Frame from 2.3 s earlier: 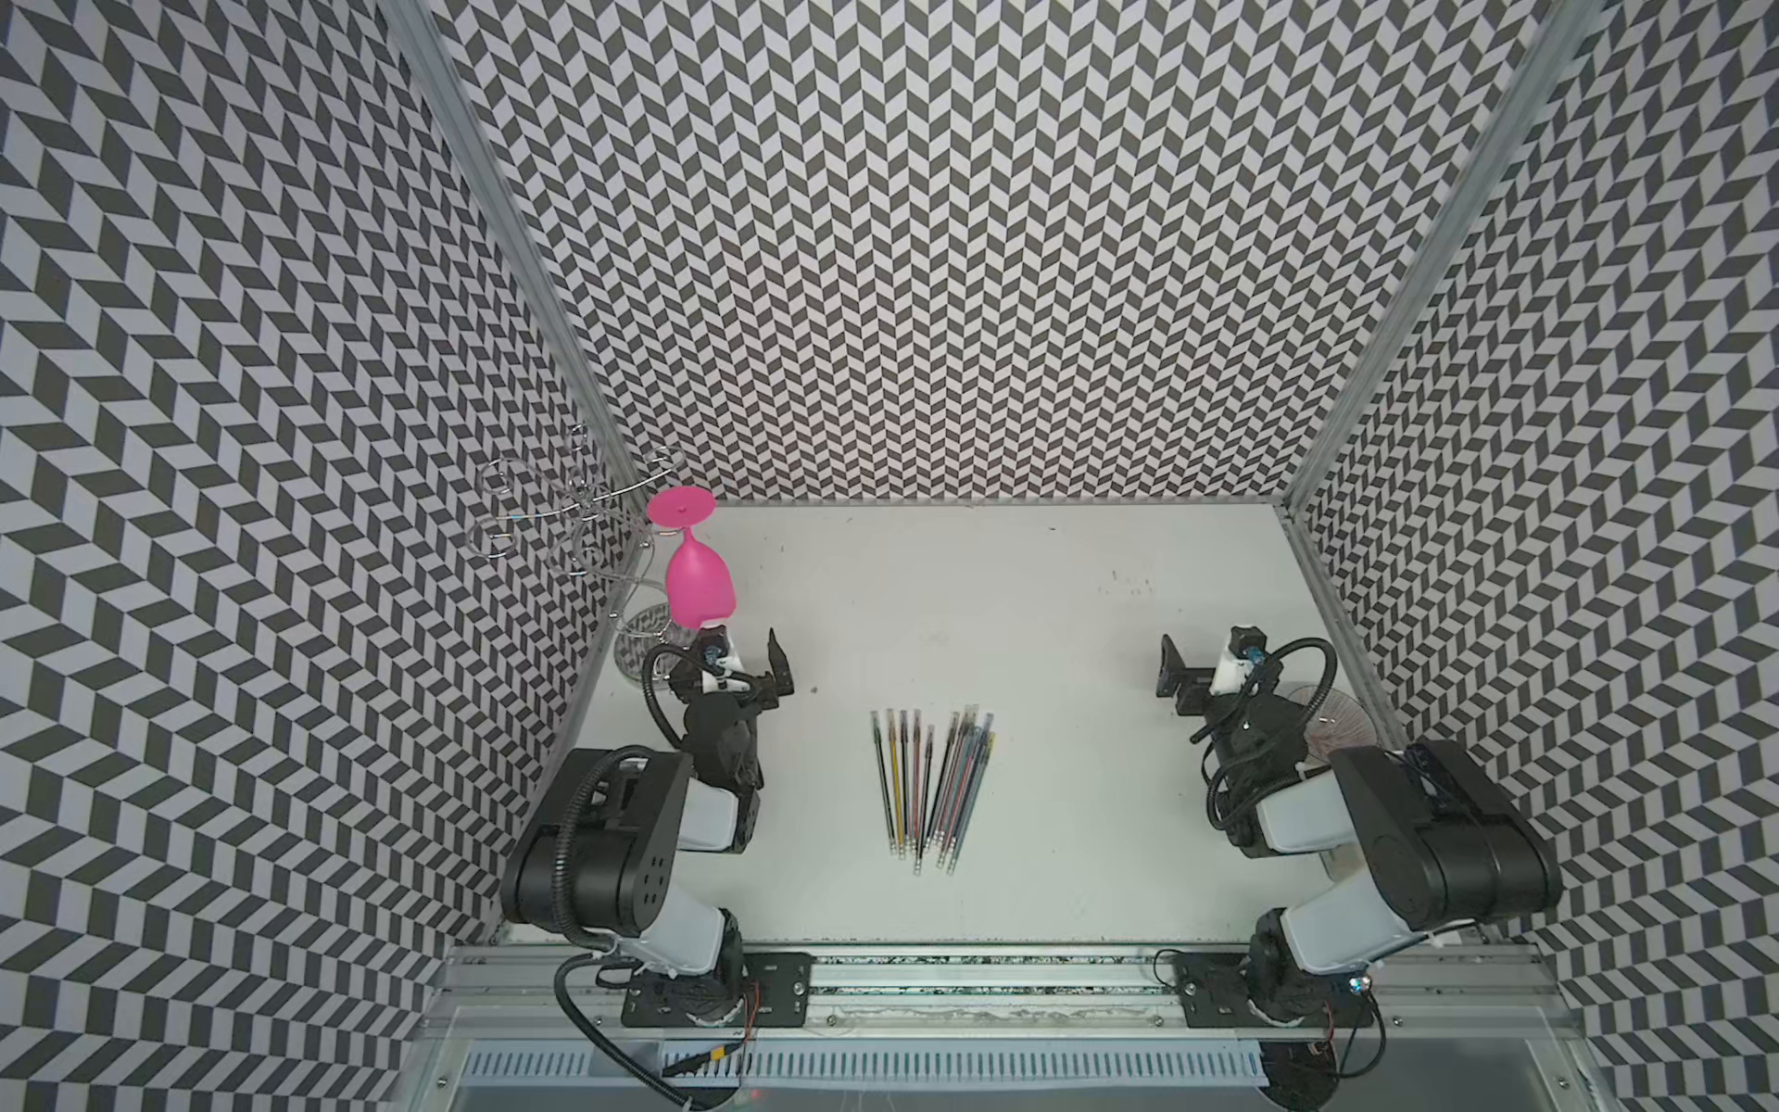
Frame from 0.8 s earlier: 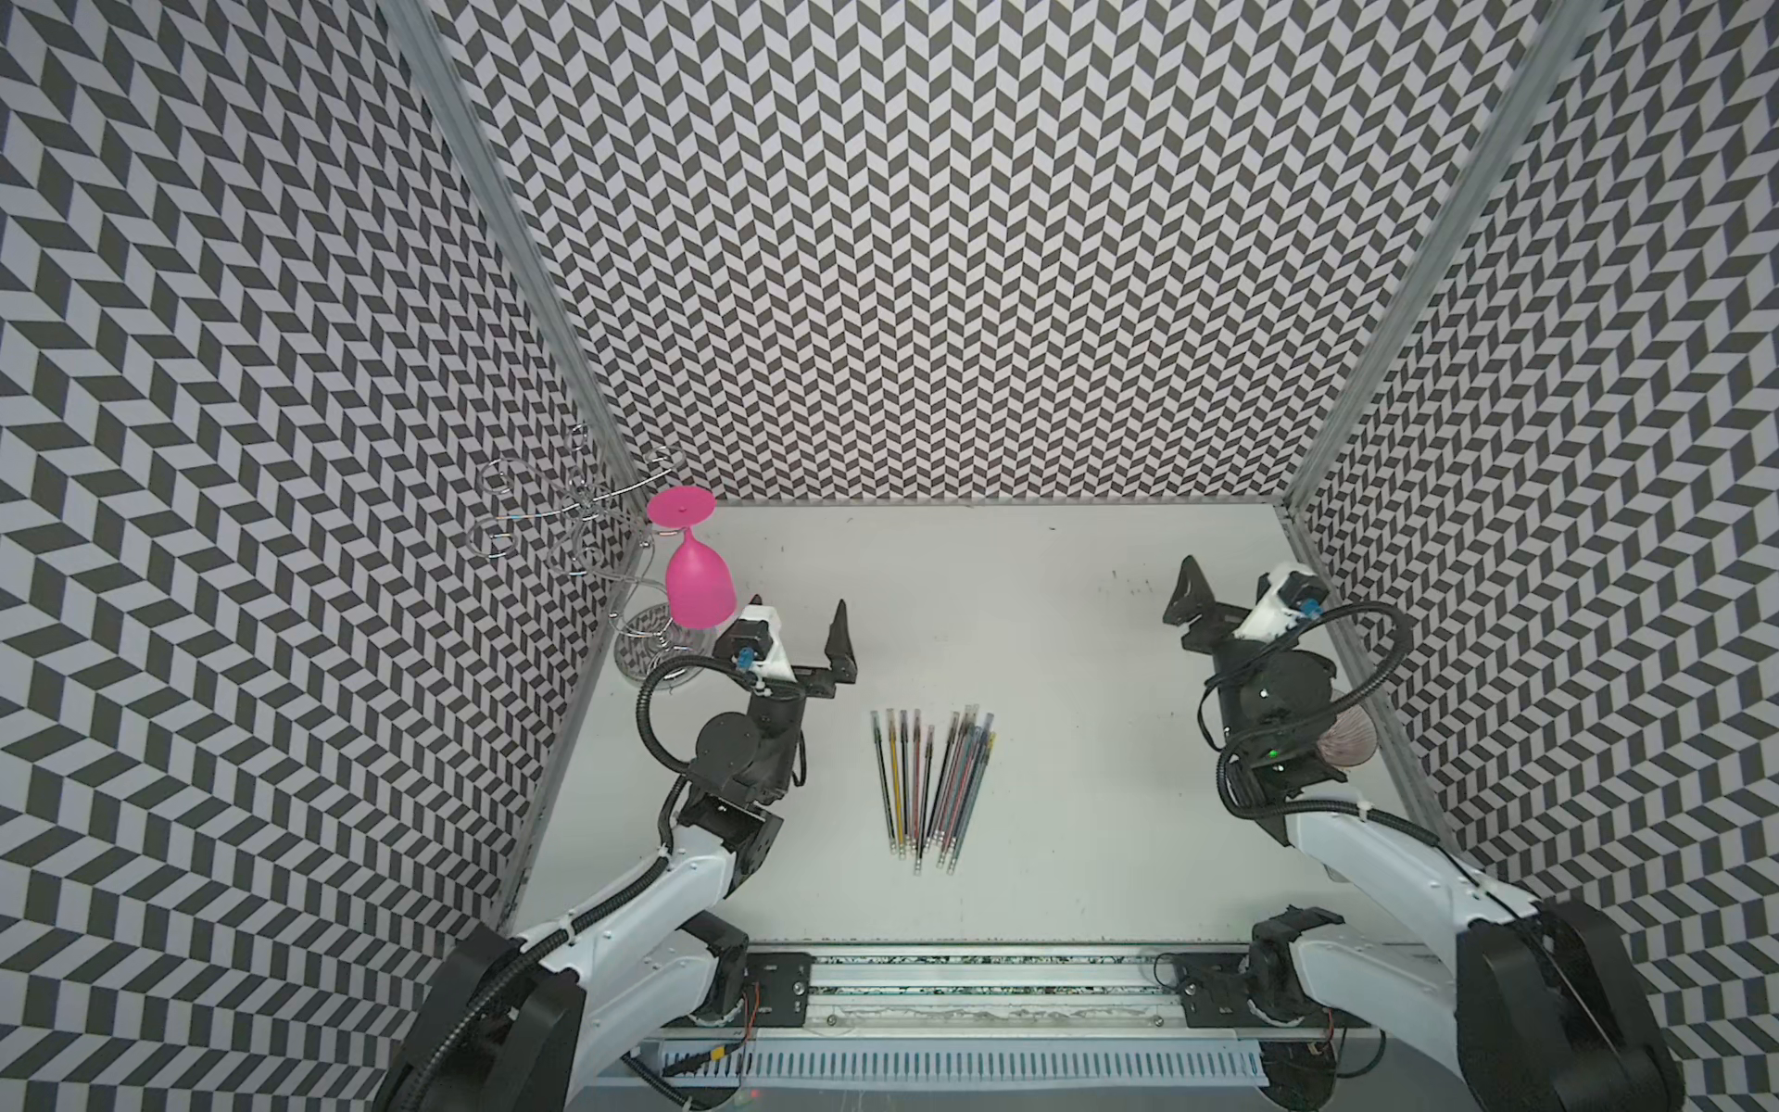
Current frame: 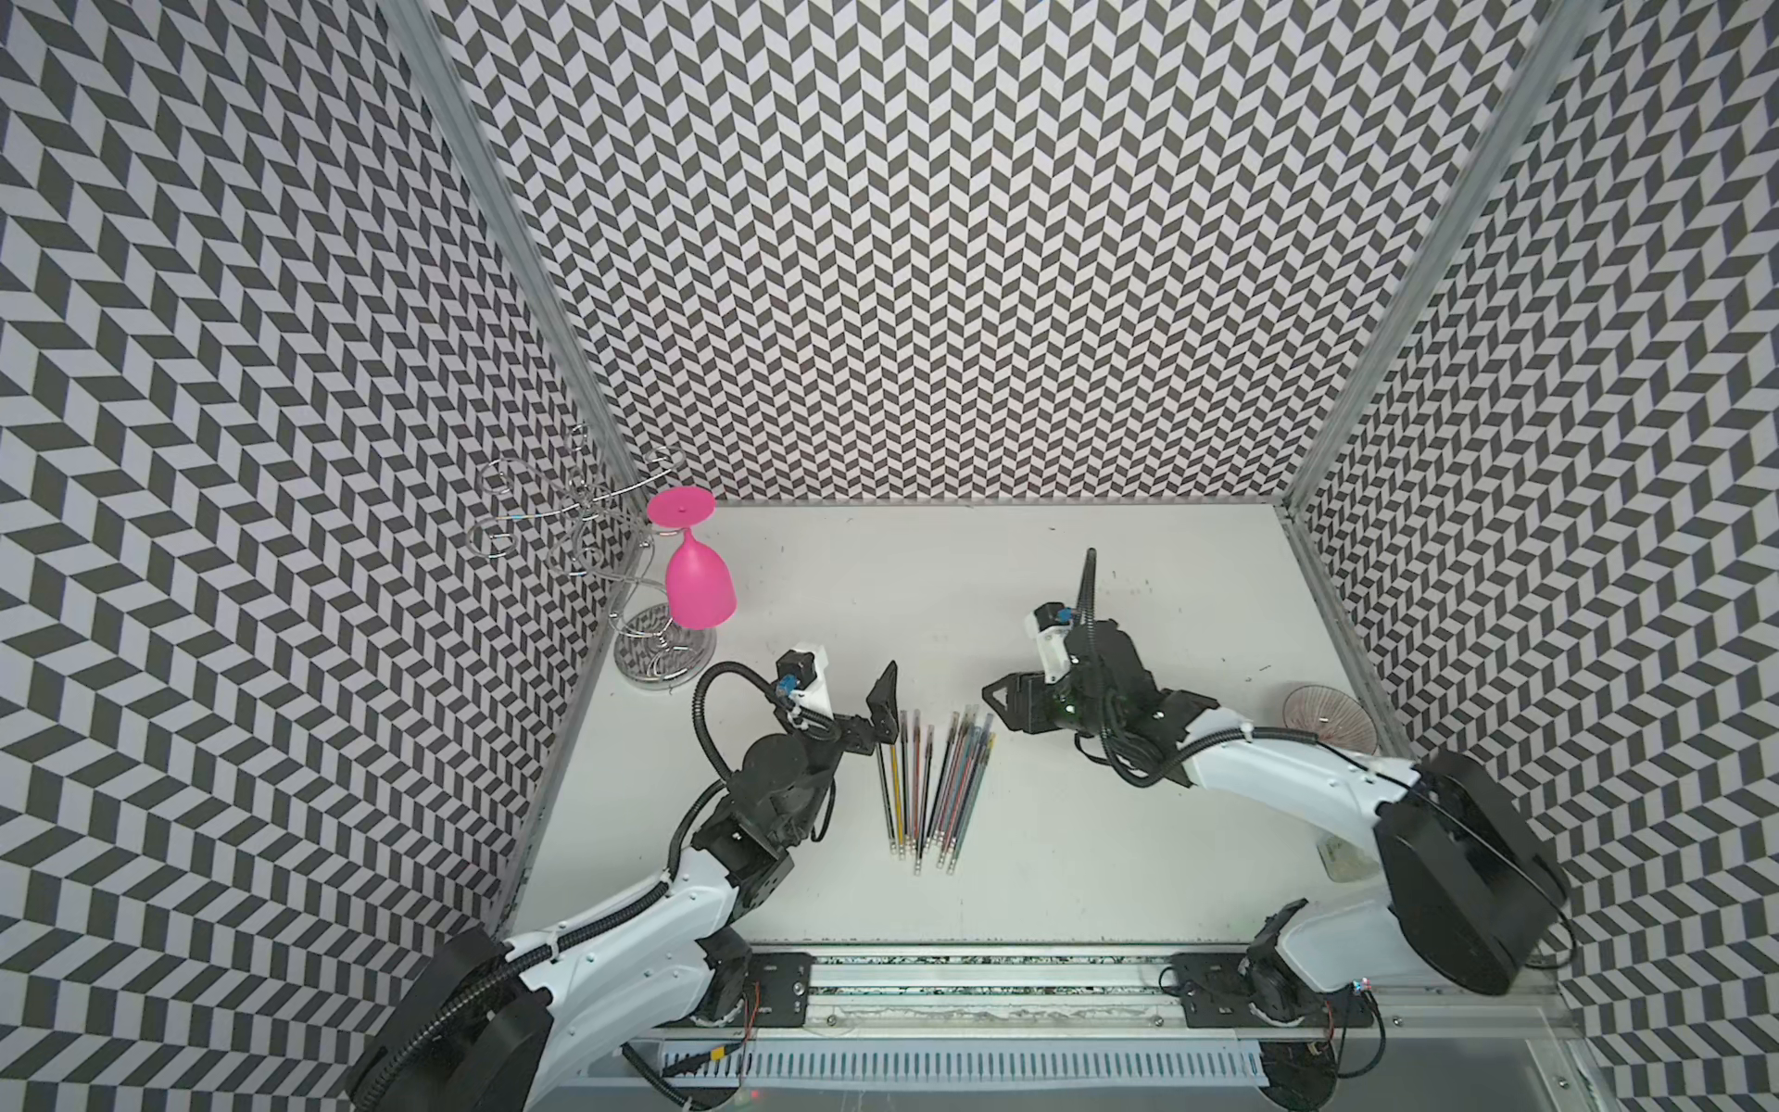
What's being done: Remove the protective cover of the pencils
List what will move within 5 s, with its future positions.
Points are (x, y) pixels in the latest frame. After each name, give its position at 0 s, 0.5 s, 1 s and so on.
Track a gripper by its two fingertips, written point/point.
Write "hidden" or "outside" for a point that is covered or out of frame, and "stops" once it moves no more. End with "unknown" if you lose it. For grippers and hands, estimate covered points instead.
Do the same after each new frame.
teal pencil: (970, 798) (970, 798) (970, 798) (970, 798) (968, 798) (967, 798) (970, 798) (975, 798) (978, 798) (1001, 803) (1028, 800)
robot's right gripper: (988, 689)/(1019, 686) (979, 714)/(1007, 713) (989, 744)/(1009, 745) (991, 745)/(1010, 746) (986, 746)/(1006, 747) (980, 746)/(1000, 746) (979, 746)/(998, 747) (986, 747)/(1002, 748) (993, 749)/(1008, 750) (998, 748)/(1010, 749) (1012, 753)/(1018, 754)

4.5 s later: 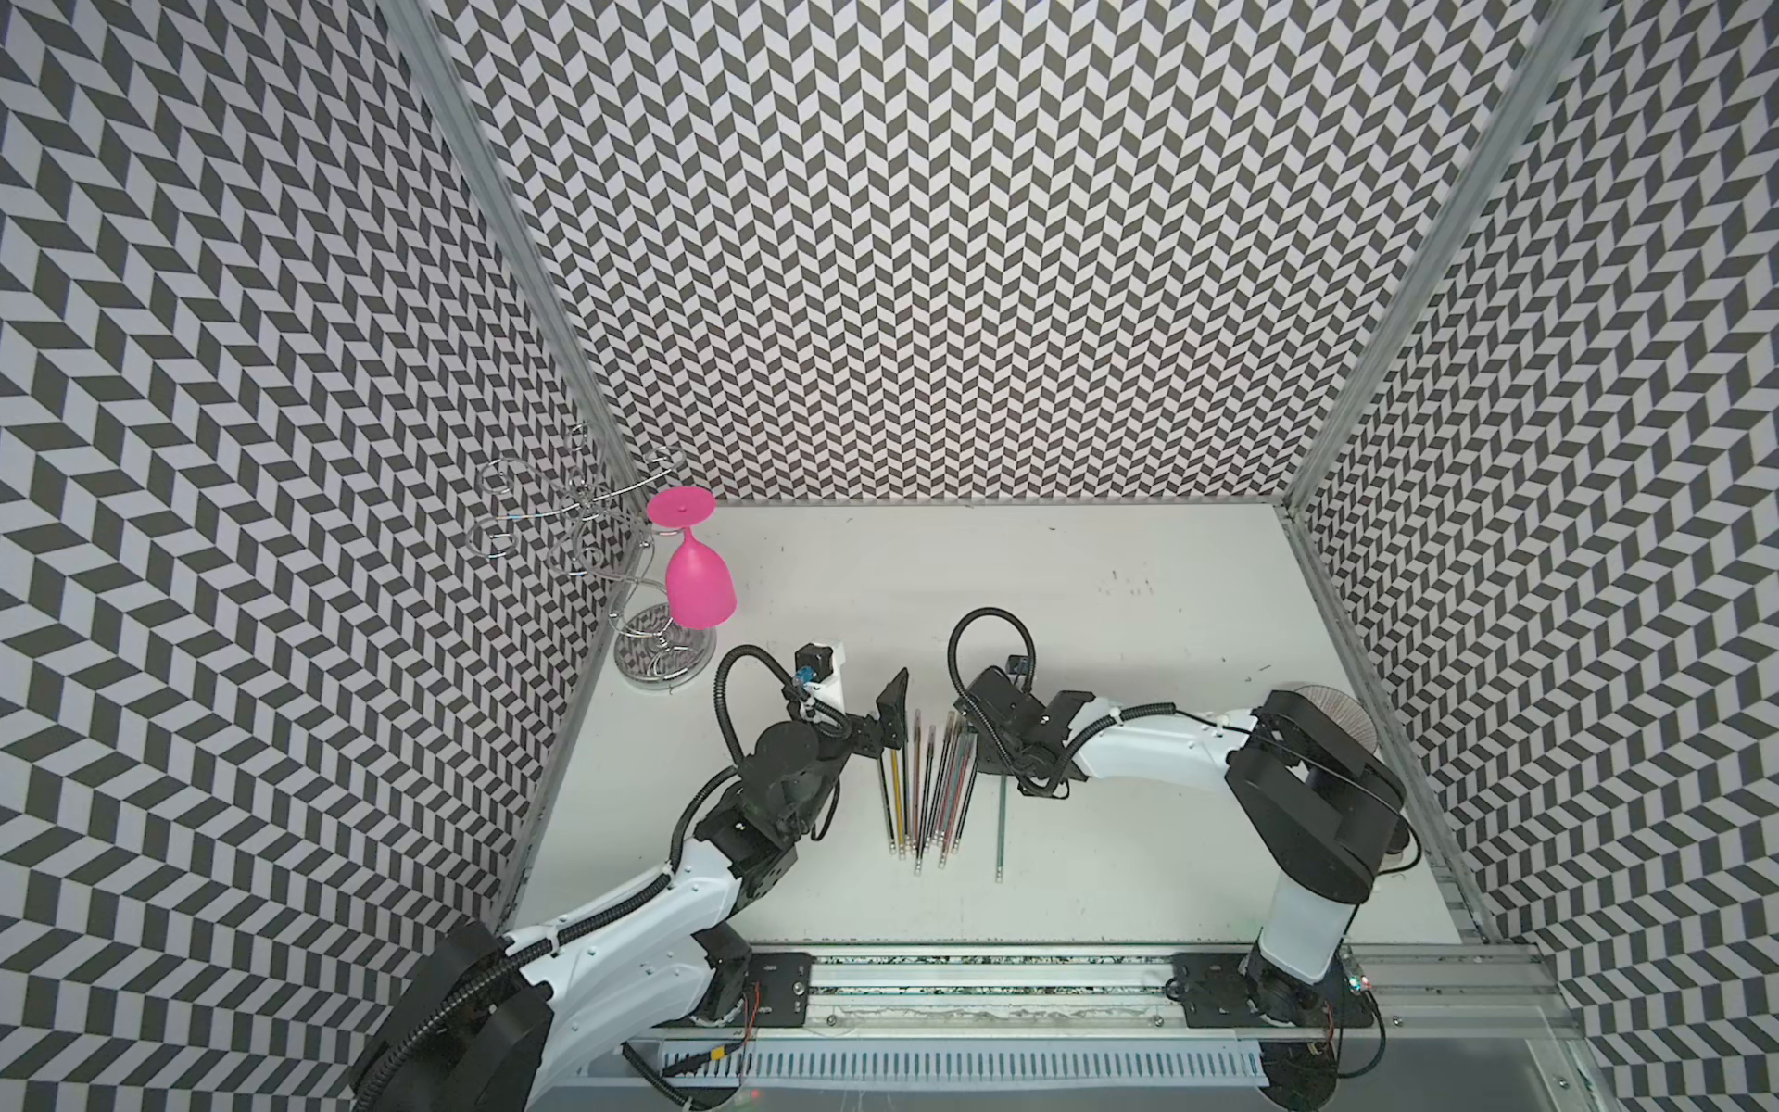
teal pencil: (1001, 803) (1028, 800) (1062, 793) (1081, 780) (1075, 752) (1078, 718) (1078, 721) (1078, 724) (1084, 739) (1094, 761) (1100, 780)
yellowish pencil cap: hidden hidden hidden (1087, 704) (1081, 676) (1086, 643) (1083, 646) (1080, 649) (1085, 661) (1096, 679) (1103, 697)
robot's left gripper: (838, 658)/(903, 671) (855, 656)/(914, 671) (910, 670)/(960, 693) (982, 734)/(1020, 770) (1015, 730)/(1052, 770) (962, 639)/(1006, 660) (963, 615)/(1006, 633) (966, 676)/(1003, 699) (962, 722)/(995, 746) (977, 751)/(1011, 777) (987, 783)/(1018, 815)
robot's right gripper: (998, 748)/(1010, 749) (1012, 753)/(1018, 754) (1076, 720)/(1081, 721) (1091, 705)/(1094, 705) (1073, 696)/(1076, 695) (1097, 641)/(1101, 641) (1062, 665)/(1066, 665) (1082, 662)/(1085, 662) (1088, 666)/(1091, 667) (1093, 701)/(1096, 701) (1101, 708)/(1103, 707)

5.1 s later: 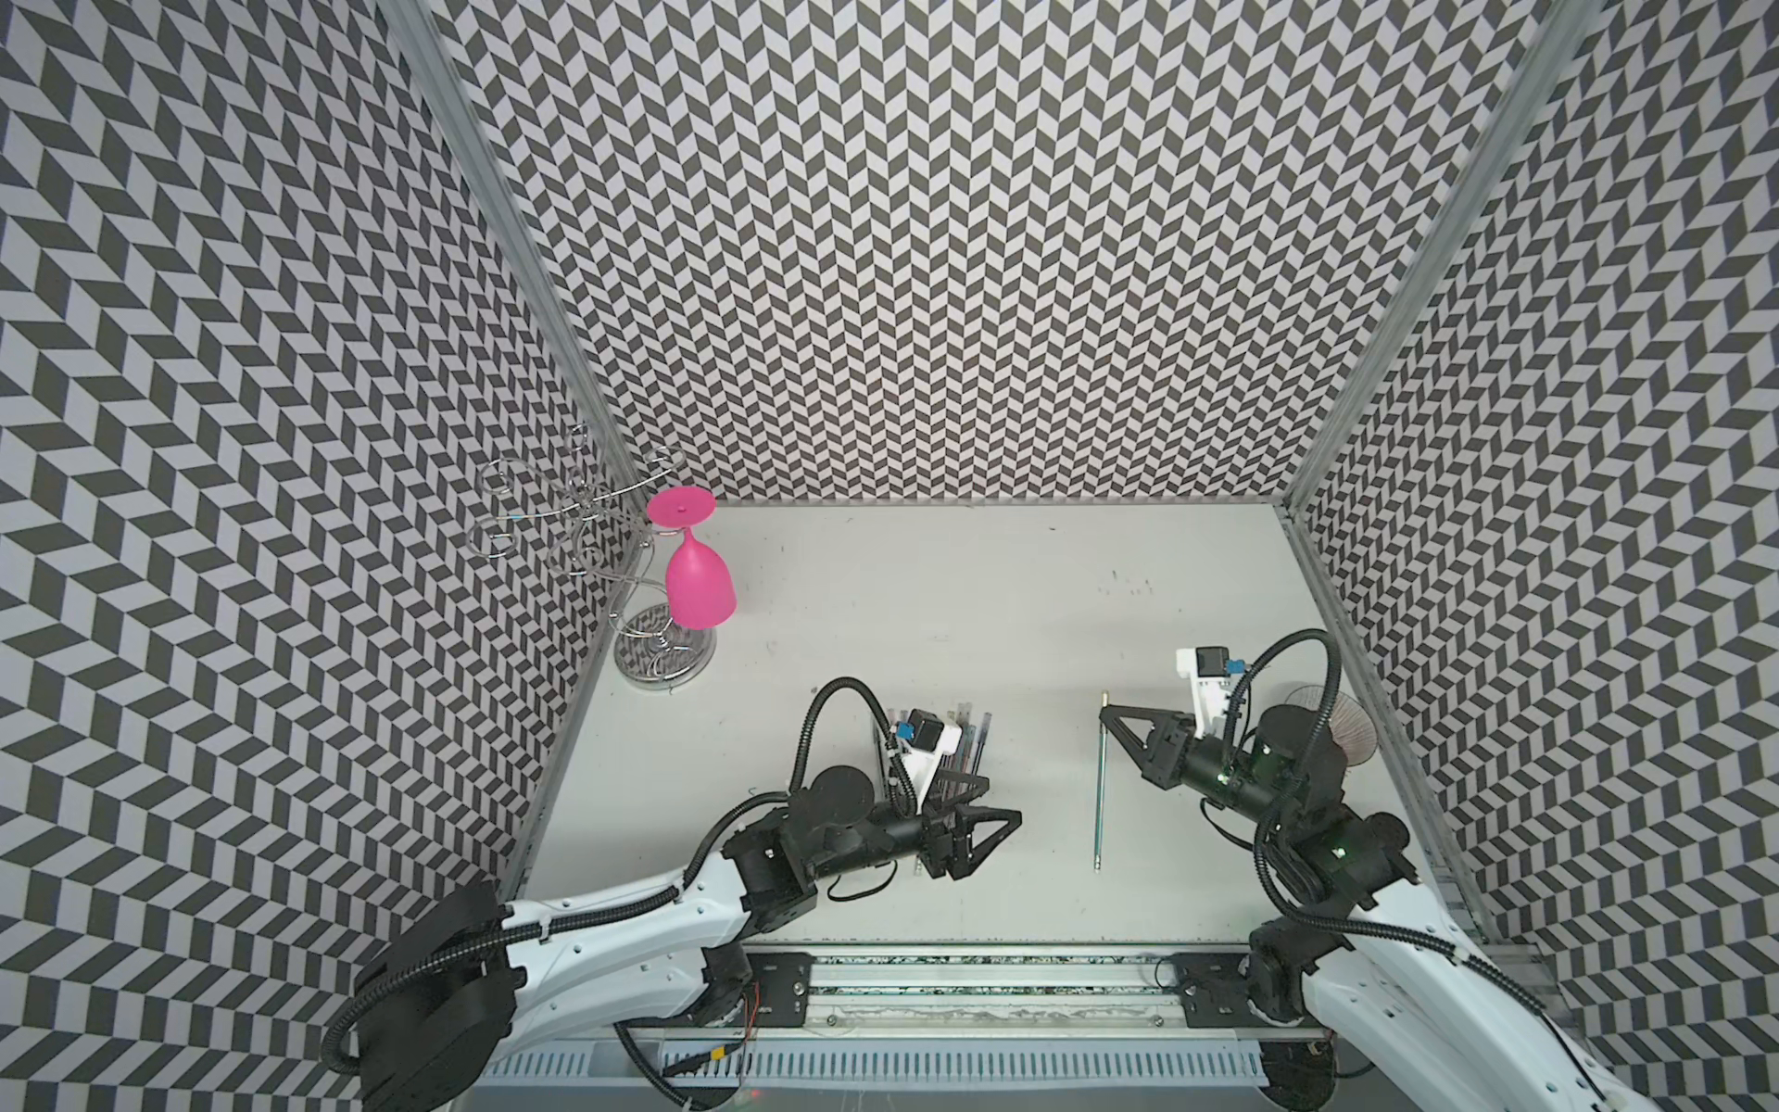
teal pencil: (1101, 784) (1095, 792) (1098, 781) (1098, 773) (1098, 764) (1038, 740) (990, 749) (981, 776) (990, 806) stops
yellowish pencil cap: (1104, 701) (1098, 709) (1112, 698) (1116, 692) (1120, 687) (1056, 669) (1013, 684) (1011, 718) (1025, 754) stops
robot's left gripper: (989, 783)/(1020, 816) (1007, 800)/(1034, 834) (1043, 808)/(1069, 844) (1075, 801)/(1096, 829) (1088, 817)/(1094, 827) (1046, 801)/(1047, 803) (970, 793)/(973, 795) (953, 828)/(955, 830) (964, 851)/(966, 853) stops
robot's right gripper: (1102, 712)/(1105, 712) (1096, 718)/(1098, 717) (1107, 712)/(1108, 710) (1115, 707)/(1115, 705) (1113, 701)/(1113, 699) (1107, 691)/(1120, 688) (1070, 737)/(1081, 730) (1056, 746)/(1063, 743) (1044, 749)/(1050, 745) (1036, 746)/(1042, 744) (1026, 746)/(1031, 746)

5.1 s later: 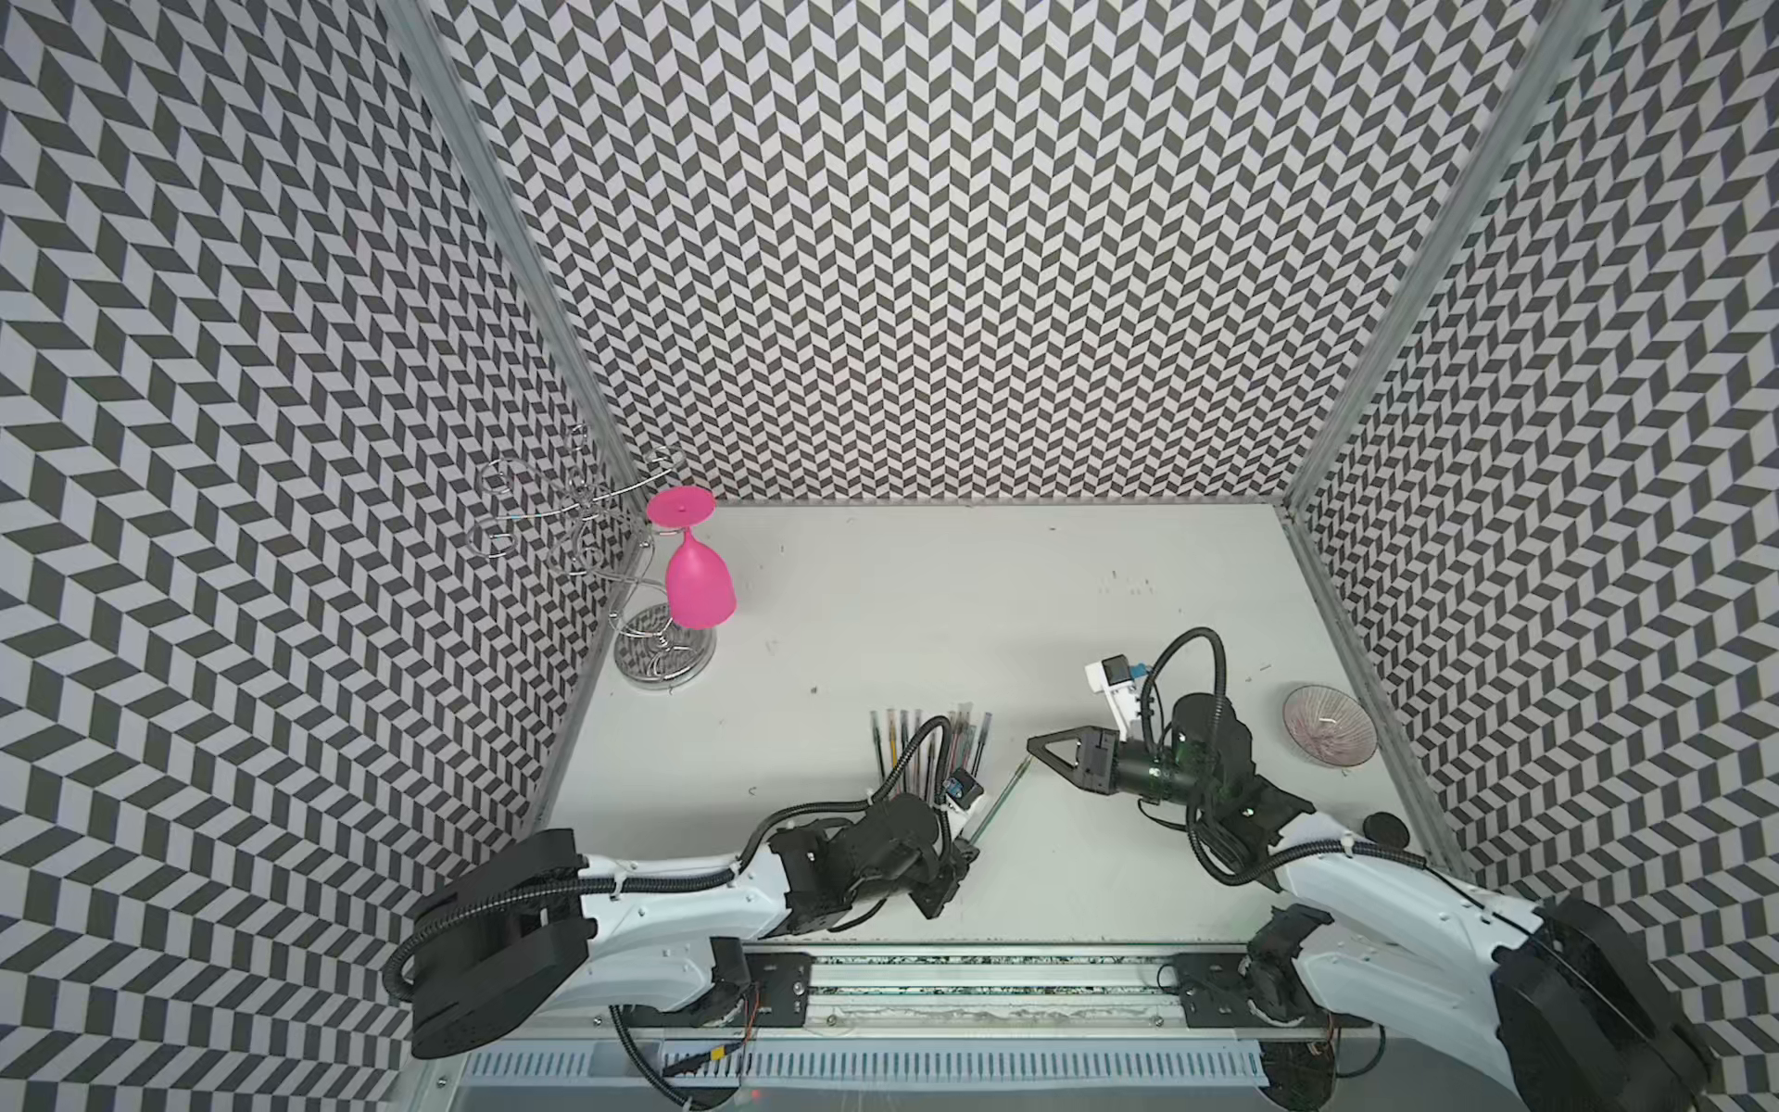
teal pencil: (990, 815) (990, 815) (993, 807) (997, 799) (972, 714) (961, 628) (960, 604) (957, 614) (954, 624) stops
yellowish pencil cap: (1026, 762) (1026, 762) (1040, 736) (1054, 711) (1062, 684) (1045, 658) (1034, 647) stops
robot's left gripper: (971, 849)/(973, 851) (971, 849)/(973, 851) (976, 836)/(978, 838) (974, 836)/(976, 838) (963, 819)/(965, 821) (959, 631)/(961, 631) (960, 646)/(963, 646) (944, 653)/(952, 653) (940, 651)/(949, 651) (926, 622)/(944, 623) (886, 675)/(903, 688)
robot's right gripper: (1027, 746)/(1031, 746) (1031, 741)/(1034, 741) (1034, 722)/(1036, 722) (1054, 701)/(1056, 702) (1076, 672)/(1079, 673) (1052, 640)/(1057, 642) (1016, 628)/(1021, 629) (1030, 619)/(1037, 620) (1041, 622)/(1055, 624) (1042, 629)/(1059, 631) (996, 725)/(1012, 723)

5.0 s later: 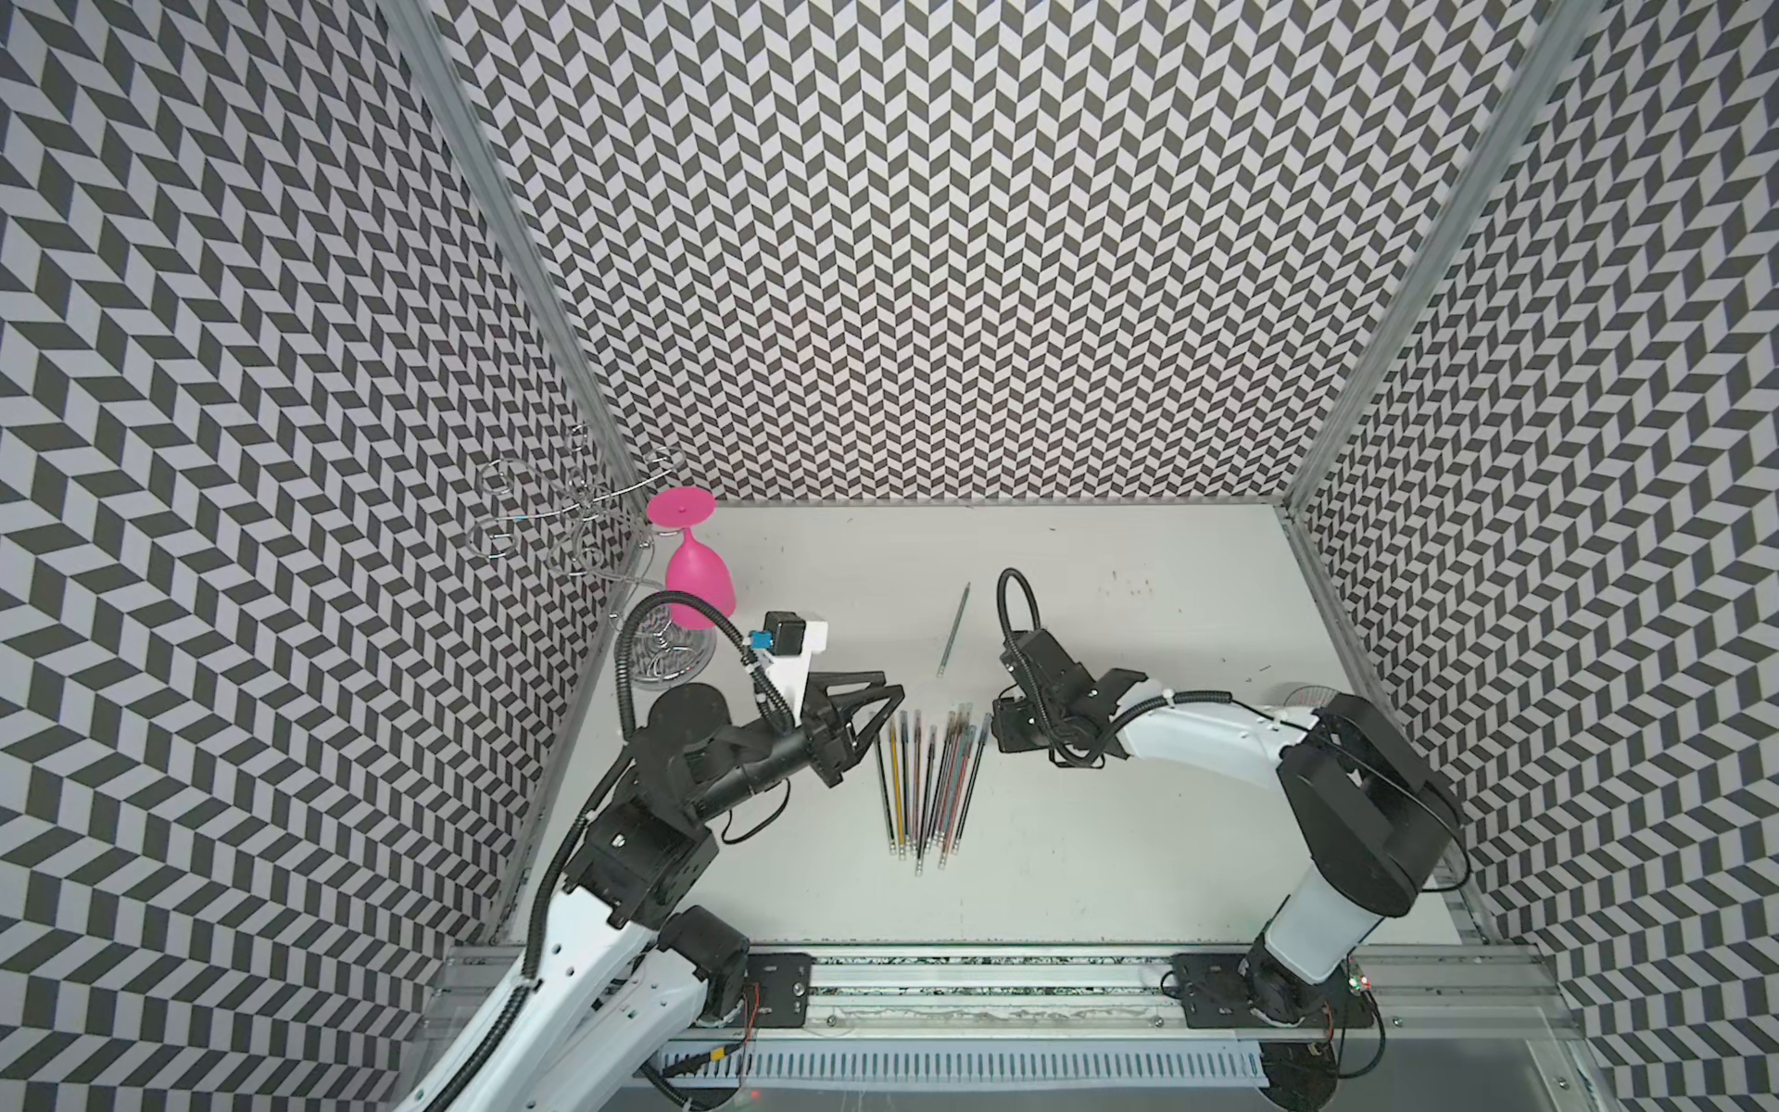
dark pencil: (973, 781) (967, 778) (976, 776) (1001, 774) (1040, 772) (1078, 770) (1083, 780) (1064, 750) (1049, 697) (1045, 663) (1056, 620)
clear pencil cap: (987, 720) hidden hidden hidden hidden hidden hidden hidden (1055, 623) (1067, 592) (1086, 555)
robot's left gripper: (886, 675)/(903, 688) (890, 704)/(906, 722) (888, 712)/(903, 732) (890, 715)/(905, 736) (911, 706)/(931, 727) (1066, 617)/(1084, 630) (1083, 602)/(1104, 620) (1039, 645)/(1057, 663) (1042, 650)/(1060, 669) (1050, 653)/(1064, 669) (1059, 665)/(1060, 666)
robot's right gripper: (996, 725)/(1012, 723) (980, 728)/(997, 729) (978, 709)/(995, 711) (995, 718)/(1002, 719) (1037, 715)/(1043, 716) (1070, 685)/(1075, 685) (1074, 694)/(1079, 694) (1051, 661)/(1056, 660) (1054, 610)/(1058, 609) (1068, 587)/(1072, 587) (1095, 553)/(1099, 553)

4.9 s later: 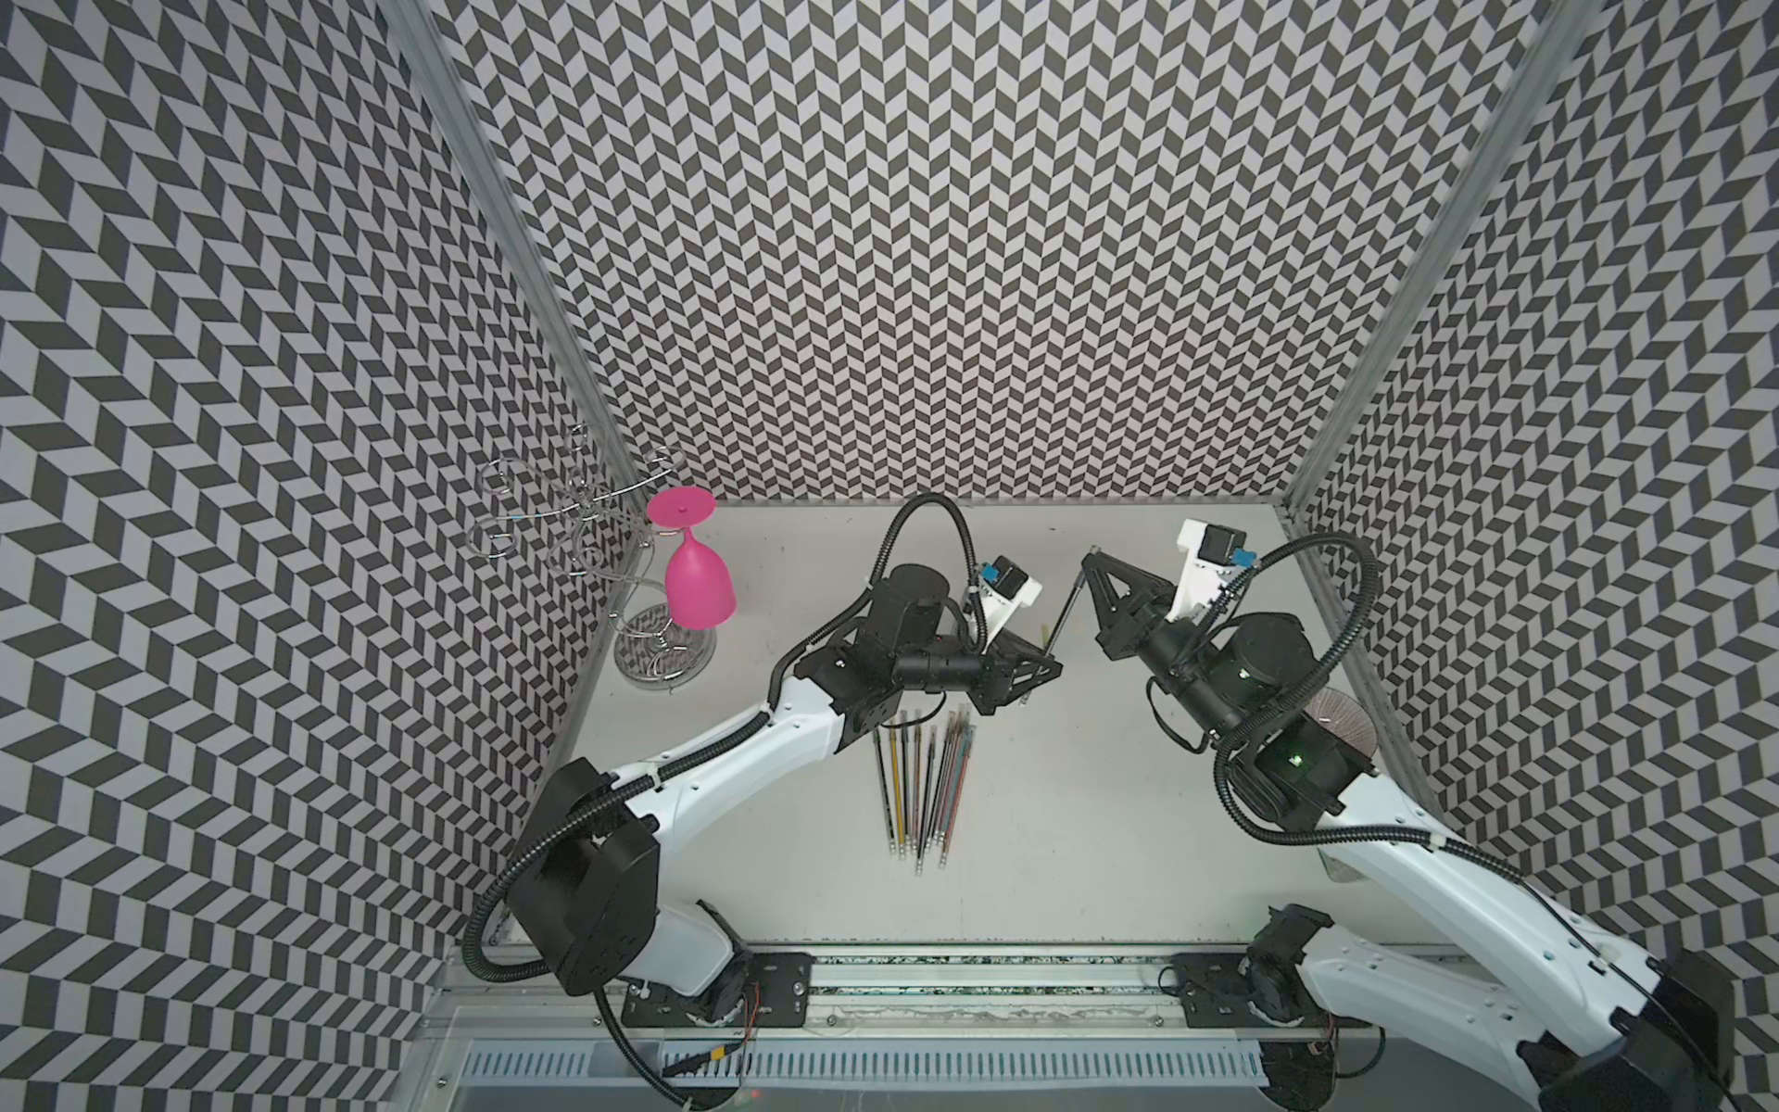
dark pencil: (1056, 625) (1056, 598) (1026, 612) (1031, 653) (1040, 676) (1042, 678) (1042, 676) (1042, 676) (1051, 676) (1056, 676) (1044, 685)
clear pencil cap: (1087, 559) (1084, 542) (1062, 573) (1065, 622) (1075, 648) (1078, 650) (1076, 648) (1076, 648) (1084, 648) (1092, 645) (1132, 613)
robot's left gripper: (1053, 660)/(1060, 668) (1042, 647)/(1044, 649) (1000, 661)/(1003, 663) (1009, 708)/(1010, 709) (1015, 716)/(1017, 718) stops
robot's right gripper: (1090, 556)/(1094, 556) (1132, 526)/(1152, 531) (1092, 636)/(1101, 642) (1080, 663)/(1085, 670) (1085, 641)/(1090, 648) (1086, 630)/(1090, 637) (1075, 637)/(1079, 642) (1076, 639)/(1078, 643) (1090, 637)/(1092, 640) (1097, 634)/(1098, 637) (1130, 609)/(1131, 612)

